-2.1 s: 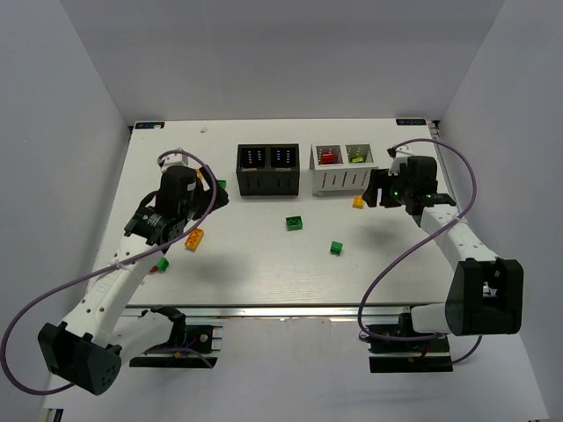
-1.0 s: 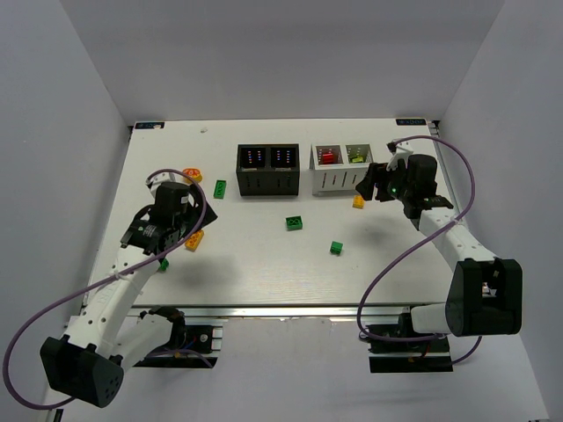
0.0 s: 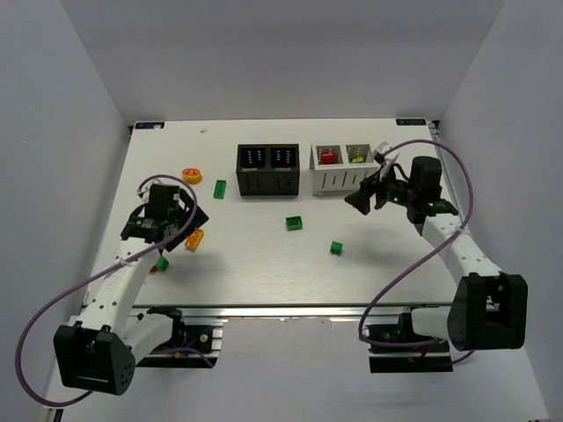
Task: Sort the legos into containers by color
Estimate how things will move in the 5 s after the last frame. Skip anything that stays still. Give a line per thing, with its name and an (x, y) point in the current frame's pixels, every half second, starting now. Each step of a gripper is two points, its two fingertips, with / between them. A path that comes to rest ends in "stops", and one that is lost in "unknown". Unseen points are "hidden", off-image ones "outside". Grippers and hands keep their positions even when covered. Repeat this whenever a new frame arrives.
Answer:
red rounded lego piece: (154, 264) (154, 264) hidden (154, 264) (154, 264) (153, 264) (153, 264) (157, 260) (184, 240) (213, 222) (251, 214)
robot's left gripper: (182, 237)/(204, 219) (175, 246)/(196, 224) (172, 263)/(189, 238) (154, 263)/(173, 241) (147, 268)/(167, 247) (151, 272)/(169, 252) (152, 276)/(169, 258) (156, 268)/(164, 259) (170, 246)/(178, 237) (223, 234)/(231, 231) (249, 221)/(258, 220)
robot's right gripper: (346, 197)/(360, 183) (362, 174)/(379, 160) (358, 179)/(366, 171) (354, 183)/(363, 173) (353, 187)/(362, 178) (352, 189)/(361, 179) (352, 189)/(361, 179) (352, 189)/(361, 180) (335, 199)/(342, 189) (280, 196)/(290, 194) (258, 207)/(273, 210)

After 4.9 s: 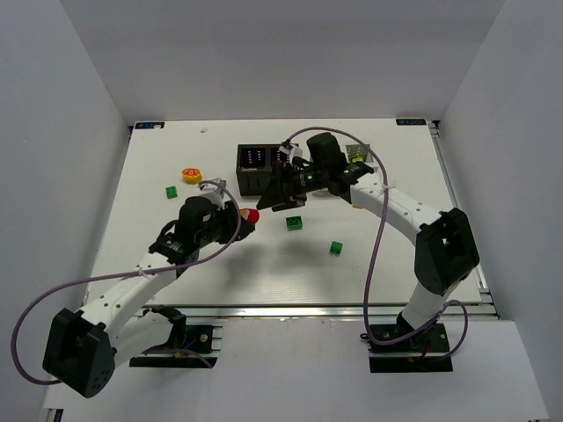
red rounded lego piece: (250, 215) (258, 205) (259, 206) (259, 201) (267, 168) (302, 155) (334, 144) (333, 150) (336, 156) stops
robot's left gripper: (245, 228)/(254, 227) (253, 215)/(262, 216) (255, 216)/(264, 217) (255, 216)/(264, 216) (250, 225)/(260, 225) (247, 227)/(256, 226) (247, 228)/(257, 227) (250, 215)/(259, 215) (270, 171)/(280, 169) (278, 161)/(288, 159) (278, 156)/(289, 154)
robot's right gripper: (258, 206)/(272, 208) (256, 208)/(273, 212) (251, 208)/(266, 212) (252, 206)/(259, 207) (261, 167)/(267, 167) (295, 139)/(303, 135) (332, 147)/(341, 142) (327, 155)/(341, 147) (333, 171)/(348, 152) (338, 211)/(339, 201) (339, 228)/(341, 211)

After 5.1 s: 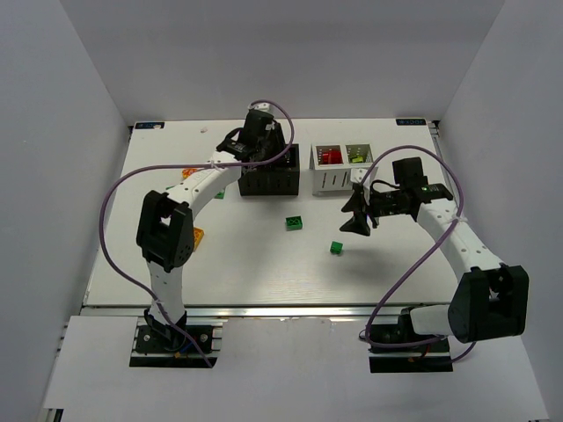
small green lego brick: (336, 248) (336, 248) (336, 248) (336, 248) (336, 248) (336, 248) (336, 248) (336, 248) (333, 241) (321, 213) (283, 162)
robot's left gripper: (277, 156)/(289, 154) (273, 153)/(290, 150) (231, 179)/(253, 172) (217, 206)/(241, 196) (211, 213)/(235, 202) (207, 225)/(230, 212) (206, 227)/(229, 214) (204, 228)/(228, 214) (204, 227)/(227, 213) (198, 229)/(222, 215) (195, 230)/(220, 216)
robot's right gripper: (339, 228)/(341, 211) (340, 241)/(343, 223) (341, 250)/(347, 232) (340, 244)/(348, 220) (337, 250)/(344, 225) (338, 249)/(344, 224) (337, 250)/(341, 229) (335, 251)/(337, 233) (335, 247)/(335, 240) (317, 205)/(318, 198) (281, 162)/(285, 157)

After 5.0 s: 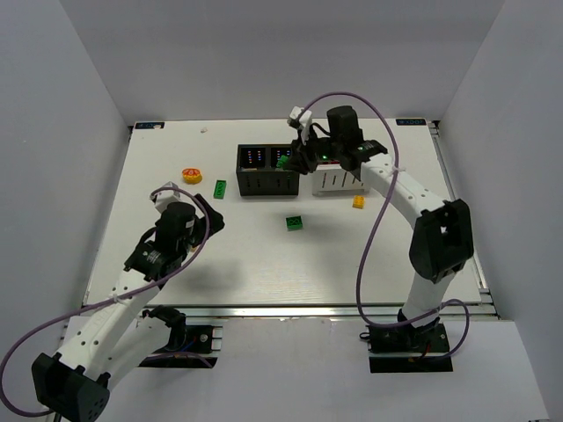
long orange lego brick: (194, 239) (194, 239) (194, 239) (194, 239) (194, 239) (194, 239) (194, 239) (199, 231) (225, 184) (248, 151) (252, 149)
robot's left gripper: (196, 230)/(220, 215) (195, 231)/(219, 216) (195, 223)/(221, 210) (185, 208)/(200, 202) (187, 212)/(207, 209) (185, 228)/(208, 227) (187, 239)/(205, 239) (198, 229)/(208, 228) (228, 161)/(236, 158) (246, 147)/(254, 145) (246, 147)/(261, 144)
robot's right gripper: (284, 165)/(287, 159) (281, 160)/(285, 155) (277, 159)/(291, 141) (314, 153)/(315, 149) (319, 199)/(323, 185) (320, 214)/(324, 202) (320, 213)/(324, 201) (321, 213)/(325, 202) (326, 207)/(326, 207) (348, 190)/(348, 190) (350, 194)/(357, 189)

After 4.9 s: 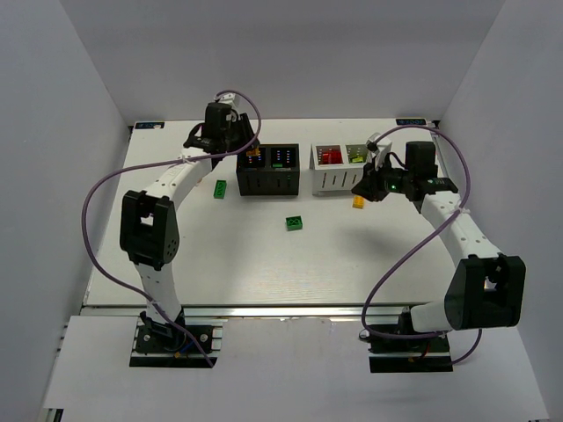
small yellow-orange lego brick: (358, 202) (358, 202) (358, 202) (358, 202) (356, 203) (353, 204) (294, 203) (270, 177) (257, 168) hidden (255, 166)
robot's left gripper: (248, 145)/(259, 142) (242, 147)/(259, 144) (195, 174)/(222, 164) (182, 227)/(205, 211) (179, 229)/(200, 211) (179, 230)/(200, 211) (176, 233)/(198, 215) (173, 236)/(196, 218) stops
robot's right gripper: (352, 190)/(354, 188) (351, 196)/(364, 192) (354, 201)/(373, 202) (352, 200)/(369, 201) (351, 200)/(364, 202) (349, 203)/(358, 204) (290, 205)/(294, 197) (250, 158)/(255, 150) (249, 158)/(258, 146) (254, 174)/(264, 152) (287, 223)/(295, 206)

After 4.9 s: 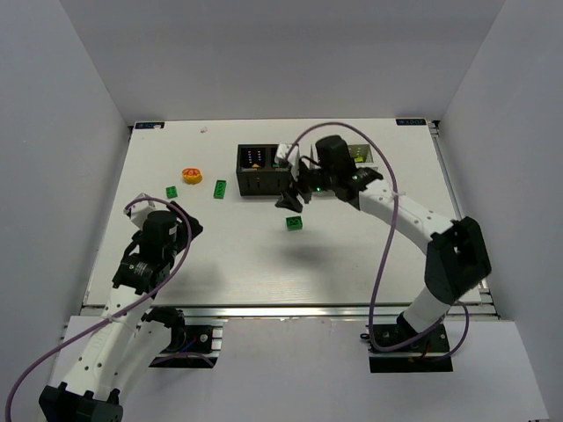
wide green lego brick: (294, 223) (294, 223) (294, 223) (294, 223) (287, 206) (281, 158) (280, 150) hidden hidden hidden hidden
robot's left gripper: (172, 239)/(195, 220) (174, 241)/(196, 223) (174, 243)/(195, 224) (174, 244)/(196, 225) (177, 242)/(199, 223) (179, 243)/(201, 225) (180, 241)/(201, 223) (184, 239)/(206, 222) (203, 228)/(227, 221) (212, 221)/(236, 221) (205, 205)/(230, 205)
robot's right gripper: (275, 204)/(281, 184) (291, 229)/(306, 211) (291, 232)/(291, 210) (293, 232)/(291, 217) (290, 223)/(289, 213) (274, 153)/(277, 143) (274, 159)/(279, 151) (272, 162)/(283, 145) (287, 167)/(289, 157) (301, 188)/(302, 182) (315, 176)/(317, 171)

